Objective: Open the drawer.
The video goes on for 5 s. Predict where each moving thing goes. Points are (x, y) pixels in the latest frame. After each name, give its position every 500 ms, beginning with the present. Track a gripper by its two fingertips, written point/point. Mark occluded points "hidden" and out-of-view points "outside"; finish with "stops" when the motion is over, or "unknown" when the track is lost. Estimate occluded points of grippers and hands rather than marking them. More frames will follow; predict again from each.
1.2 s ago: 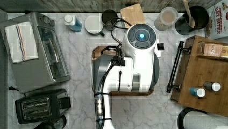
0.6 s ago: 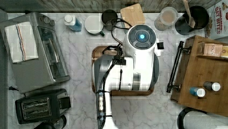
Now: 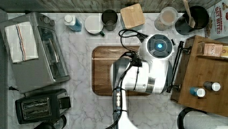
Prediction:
gripper: (151, 62)/(135, 55) (177, 64)/(160, 58) (191, 70)/(175, 63) (183, 65)/(167, 60) (178, 58)/(161, 53) (183, 60)/(167, 55) (184, 70)/(169, 64) (182, 71)/(168, 64) (179, 71)/(165, 65) (177, 71)/(163, 66) (176, 69)/(162, 63)

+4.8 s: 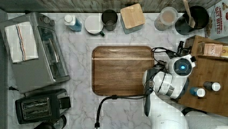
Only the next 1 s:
wooden drawer with black handle: (200, 73) (190, 71) (179, 68)
gripper: (176, 69)/(163, 64) (172, 68)/(159, 62) (157, 64)/(145, 58)

